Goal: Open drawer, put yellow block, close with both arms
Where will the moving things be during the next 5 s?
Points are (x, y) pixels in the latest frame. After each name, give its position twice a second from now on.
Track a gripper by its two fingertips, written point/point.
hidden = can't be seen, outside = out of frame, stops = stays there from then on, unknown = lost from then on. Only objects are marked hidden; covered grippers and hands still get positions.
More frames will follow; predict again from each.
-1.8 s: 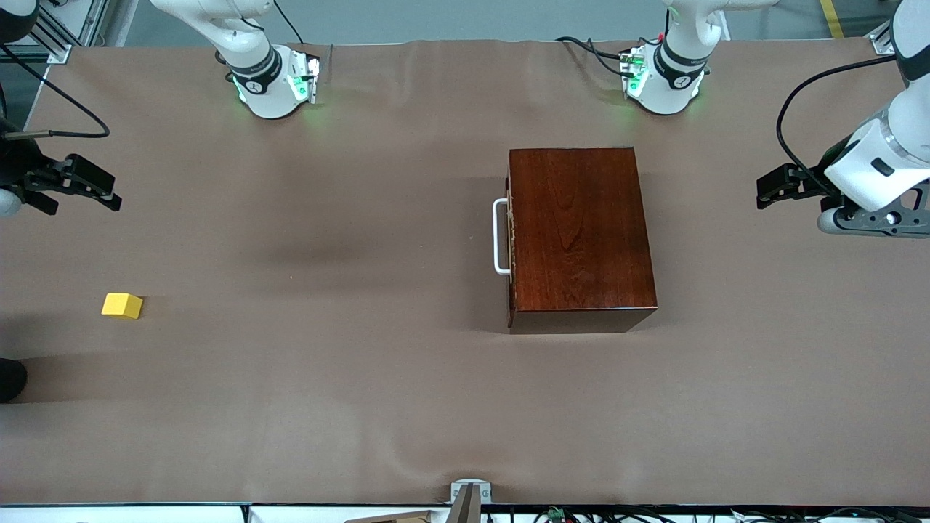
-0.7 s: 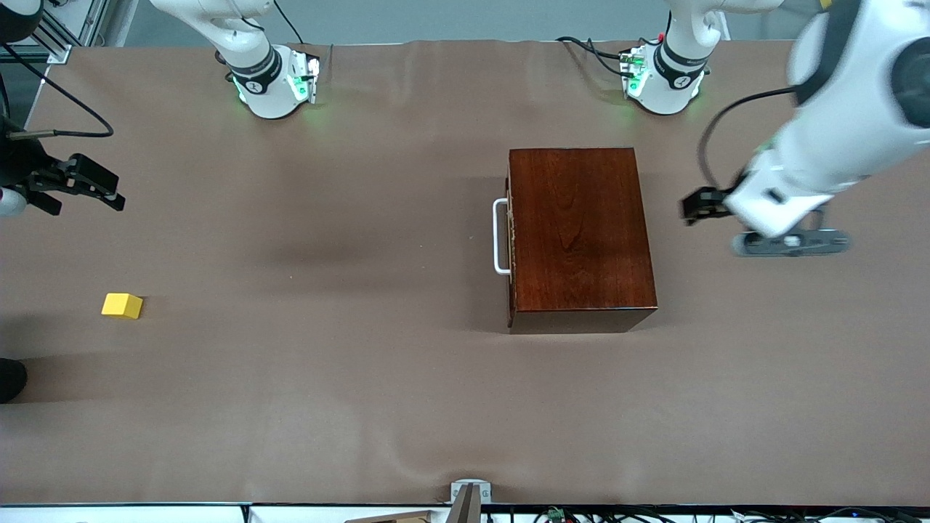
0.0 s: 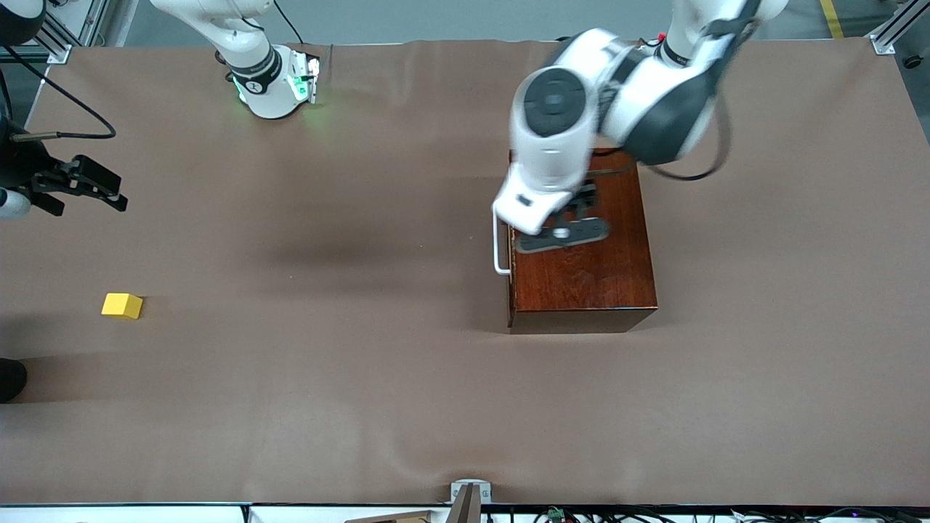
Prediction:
wooden drawer with white handle: (571, 238) (571, 238) (571, 238) (571, 238) (571, 238) (571, 238) (571, 238) (568, 238) (554, 238) (543, 238) (540, 238)
robot's left gripper: (521, 224)/(571, 214) (467, 237)/(511, 228) (451, 236)/(492, 229) (450, 235)/(491, 229) (458, 233)/(497, 229) (460, 235)/(498, 230) (464, 237)/(502, 231) (459, 242)/(497, 234) (435, 244)/(475, 237) (428, 248)/(467, 241) (421, 248)/(461, 241)
robot's right gripper: (65, 210)/(123, 206) (67, 211)/(125, 207) (68, 210)/(125, 206) (68, 210)/(126, 206) (69, 211)/(126, 206) (70, 211)/(127, 207) (71, 212)/(128, 208) (72, 212)/(129, 208) (72, 212)/(129, 208) (43, 214)/(99, 212) outside/(21, 236)

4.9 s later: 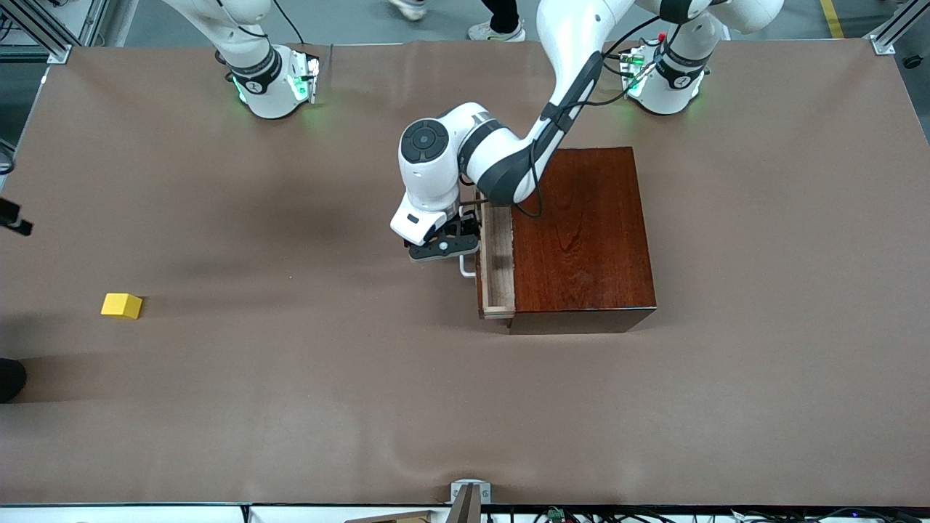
yellow block: (122, 305) (122, 305) (114, 304) (103, 302) (92, 301) (80, 299) (69, 297) (40, 276) (17, 245) (49, 245) (85, 254)
wooden drawer with white handle: (541, 238) (536, 238) (535, 238) (535, 238) (535, 238) (535, 238) (535, 238) (535, 238) (535, 238) (530, 238) (520, 238)
robot's left gripper: (422, 248)/(462, 241) (415, 249)/(456, 242) (415, 249)/(456, 242) (415, 249)/(456, 242) (415, 249)/(456, 242) (416, 248)/(456, 241) (415, 248)/(456, 241) (415, 248)/(456, 241) (415, 248)/(456, 242) (414, 247)/(454, 242) (377, 198)/(423, 207)
robot's right gripper: outside/(26, 232) outside/(40, 289) (43, 329)/(86, 328) (76, 327)/(113, 327) (88, 313)/(125, 311) (96, 306)/(129, 304) (99, 299)/(120, 297) (9, 274)/(38, 272) outside/(23, 236) (40, 245)/(70, 240) (72, 252)/(101, 249)

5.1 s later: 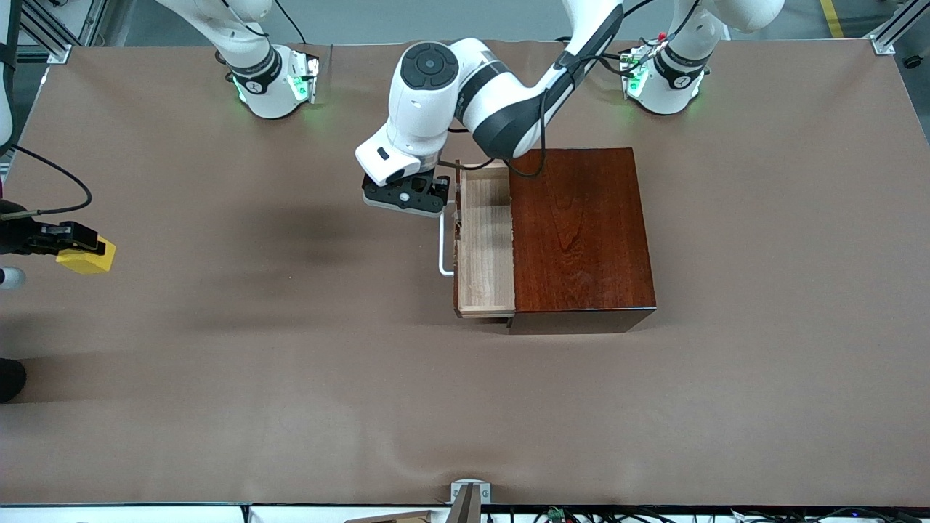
yellow block: (86, 254) (102, 256) (178, 255) (293, 244) (420, 243) (468, 261) (478, 261) (485, 263) (493, 265) stops
robot's left gripper: (379, 200)/(424, 209) (409, 219)/(457, 223) (560, 290)/(609, 275) (685, 314)/(735, 296) (745, 297)/(800, 285) (769, 241)/(829, 237) (754, 200)/(815, 203) (748, 194)/(810, 199) (693, 198)/(749, 189) (580, 219)/(624, 194) (472, 229)/(506, 197)
robot's right gripper: (73, 252)/(102, 249) (88, 252)/(117, 251) (143, 250)/(170, 250) (285, 232)/(313, 236) (426, 233)/(452, 238) (455, 251)/(481, 254) (463, 255)/(488, 256) (473, 262)/(498, 263) (460, 249)/(502, 253) (357, 240)/(406, 246) (193, 236)/(245, 237)

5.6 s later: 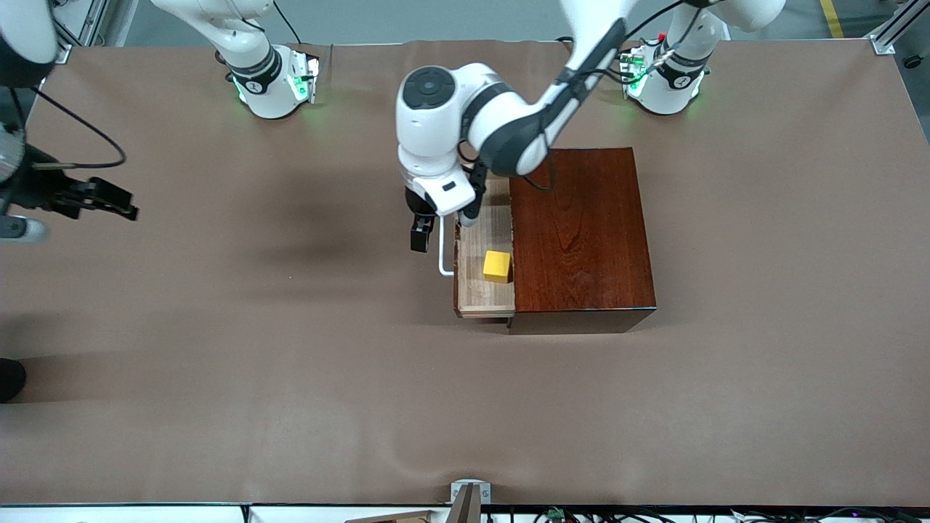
wooden drawer with white handle: (520, 238) (520, 238) (522, 238) (536, 238) (556, 238) (571, 238) stops
robot's left gripper: (421, 249)/(430, 212) (424, 249)/(428, 213) (450, 257)/(449, 218) (466, 255)/(465, 215) (488, 255)/(486, 215) (506, 254)/(503, 213) (504, 247)/(501, 205) (543, 250)/(548, 202) (661, 299)/(665, 246) (737, 293)/(747, 241) (755, 265)/(778, 220)
robot's right gripper: (80, 213)/(133, 215) (69, 207)/(123, 210) (68, 203)/(121, 208) (65, 206)/(118, 210) (62, 206)/(116, 211) stops

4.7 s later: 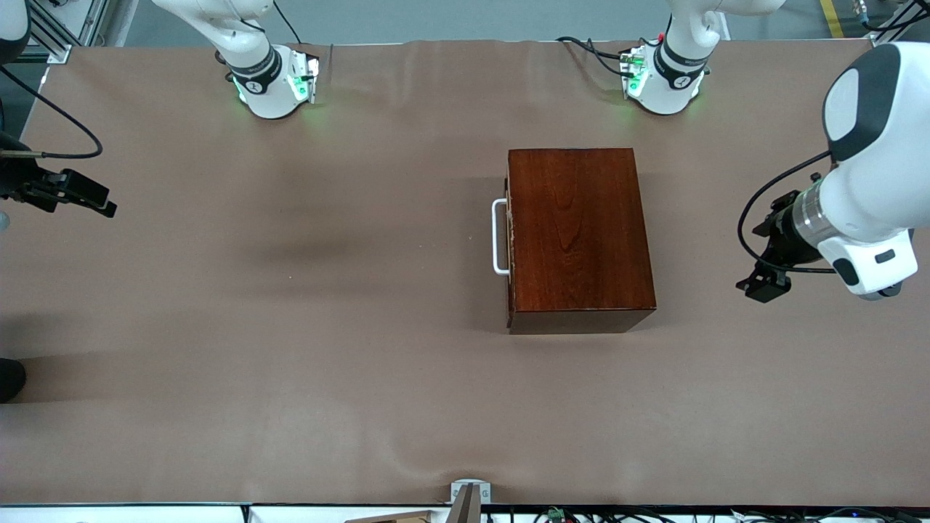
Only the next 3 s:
robot's left gripper: (743, 287)/(757, 237) (763, 243)/(793, 202) (784, 213)/(827, 186) (797, 196)/(849, 177) (803, 182)/(863, 179) (792, 179)/(854, 181) (786, 180)/(848, 183)

